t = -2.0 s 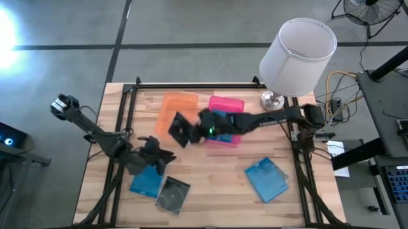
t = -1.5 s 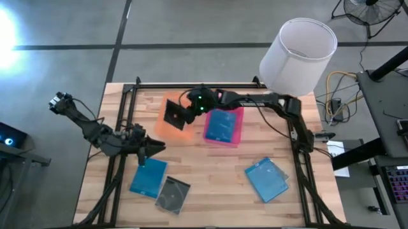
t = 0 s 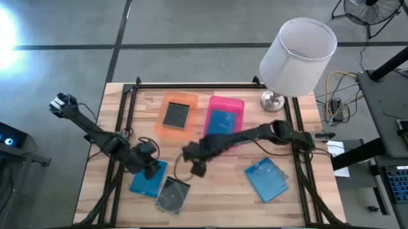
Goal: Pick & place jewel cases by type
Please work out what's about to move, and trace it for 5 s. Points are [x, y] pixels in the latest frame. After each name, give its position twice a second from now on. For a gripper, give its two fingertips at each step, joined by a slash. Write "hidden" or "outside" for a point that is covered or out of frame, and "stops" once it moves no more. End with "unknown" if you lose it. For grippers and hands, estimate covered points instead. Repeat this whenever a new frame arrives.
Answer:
black CD jewel case: [173, 195] [173, 195] [173, 195] [174, 198] [178, 205] [179, 211] [179, 213] [181, 208] [183, 196] [183, 187] [182, 187]
robot's left gripper: [159, 164]/[161, 167] [154, 179]/[156, 182] [144, 194]/[147, 196] [152, 207]/[155, 209] [161, 203]/[164, 205] [169, 190]/[172, 193] [165, 211]/[167, 214] [175, 219]/[177, 222] [178, 194]/[180, 198] [163, 198]/[166, 199] [173, 204]/[176, 205]
robot's right gripper: [199, 163]/[203, 153] [207, 188]/[213, 180] [202, 199]/[208, 193] [191, 190]/[196, 184] [183, 192]/[188, 186] [194, 196]/[198, 189] [193, 192]/[197, 184] [189, 187]/[192, 179] [194, 182]/[198, 173] [193, 177]/[198, 171] [194, 185]/[198, 180]

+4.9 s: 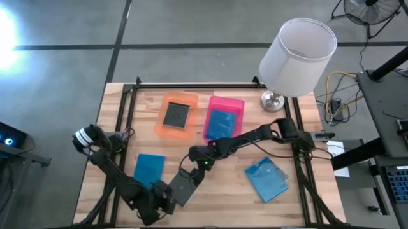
black CD jewel case: [183, 187] [181, 186] [179, 185] [178, 181] [178, 175] [178, 154] [173, 107] [175, 108] [175, 115] [173, 123] [173, 123]
robot's left gripper: [170, 204]/[173, 205] [174, 200]/[178, 201] [173, 198]/[176, 200] [176, 195]/[179, 197] [180, 192]/[182, 194] [171, 189]/[173, 191] [169, 169]/[170, 171] [161, 156]/[162, 159] [156, 149]/[157, 151] [158, 155]/[159, 157] [147, 169]/[150, 170]
robot's right gripper: [194, 179]/[199, 173] [193, 194]/[196, 189] [186, 196]/[187, 191] [181, 192]/[185, 187] [183, 183]/[184, 182] [185, 162]/[185, 162] [181, 112]/[181, 112] [184, 111]/[184, 111] [182, 111]/[184, 110] [183, 100]/[187, 95] [190, 145]/[192, 139]

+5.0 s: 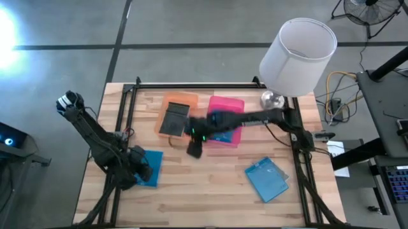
blue plastic disc case: [146, 169] [146, 169] [158, 171] [170, 173] [177, 174] [179, 177] [183, 178] [198, 163] [232, 127] [228, 120] [222, 125]
robot's left gripper: [147, 169]/[150, 170] [142, 172]/[146, 173] [175, 179]/[178, 181] [154, 172]/[158, 174] [161, 176]/[165, 177] [163, 179]/[167, 180] [167, 181]/[171, 182] [175, 171]/[177, 173] [172, 158]/[173, 160] stops
robot's right gripper: [190, 145]/[192, 139] [192, 170]/[195, 165] [206, 174]/[210, 168] [196, 178]/[200, 175] [188, 181]/[195, 176] [182, 187]/[187, 184] [184, 181]/[188, 179] [201, 171]/[201, 171] [238, 128]/[238, 128] [225, 124]/[227, 125] [234, 123]/[244, 120]

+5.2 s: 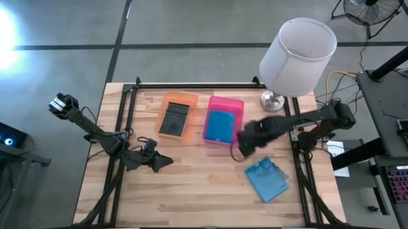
black CD jewel case: [270, 177] [270, 177] [260, 176] [255, 176] stops
blue plastic disc case: [266, 180] [266, 180] [251, 183] [212, 183] [201, 184] [197, 186] [197, 185] [198, 181] [203, 167] [224, 117] [221, 125]
robot's left gripper: [172, 160]/[173, 161] [173, 160]/[174, 161] [175, 162]/[177, 163] [179, 173]/[181, 174] [186, 192]/[189, 194] [185, 192]/[187, 194] [180, 191]/[183, 193] [181, 190]/[183, 192] [179, 179]/[181, 182] [173, 162]/[175, 164] [173, 162]/[174, 164]
robot's right gripper: [250, 147]/[260, 141] [272, 183]/[283, 181] [257, 184]/[265, 183] [240, 175]/[248, 173] [218, 181]/[225, 177] [206, 191]/[211, 187] [201, 192]/[204, 187] [192, 193]/[196, 189] [206, 175]/[206, 175] [224, 125]/[224, 125] [218, 123]/[221, 124]

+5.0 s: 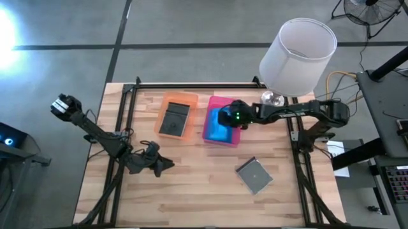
black CD jewel case: [254, 176] [252, 176] [250, 177] [244, 179] [219, 189] [214, 191] [214, 191] [214, 189] [213, 180] [213, 174] [212, 174]
robot's left gripper: [173, 162]/[174, 164] [172, 166]/[174, 168] [177, 169]/[178, 171] [182, 176]/[183, 178] [181, 189]/[183, 190] [186, 200]/[188, 202] [181, 197]/[183, 200] [164, 194]/[166, 198] [164, 188]/[166, 191] [183, 173]/[185, 175] [194, 170]/[196, 172]
robot's right gripper: [218, 123]/[221, 124] [255, 148]/[264, 144] [262, 172]/[271, 170] [244, 177]/[251, 176] [229, 183]/[235, 180] [234, 201]/[238, 194] [220, 221]/[225, 215] [194, 210]/[201, 207] [190, 180]/[197, 176] [219, 187]/[227, 187] [220, 188]/[228, 190]

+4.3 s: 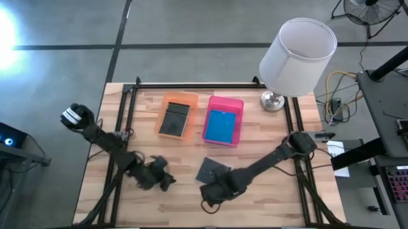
black CD jewel case: [213, 174] [212, 174] [212, 173] [210, 173] [202, 171] [197, 172] [191, 157] [185, 142] [182, 110] [178, 114] [177, 119]
robot's left gripper: [173, 179]/[176, 181] [190, 167]/[192, 169] [196, 177]/[198, 179] [193, 178]/[195, 181] [186, 181]/[188, 184] [191, 184]/[193, 187] [188, 183]/[189, 186] [168, 179]/[169, 181] [168, 173]/[169, 175] [167, 167]/[167, 169] [168, 164]/[169, 166]
robot's right gripper: [213, 190]/[221, 187] [219, 187]/[226, 189] [218, 182]/[227, 185] [212, 178]/[219, 179] [208, 177]/[214, 175] [195, 174]/[201, 172] [200, 178]/[203, 177] [194, 163]/[194, 163] [188, 119]/[188, 119] [182, 118]/[185, 117] [191, 107]/[198, 100]

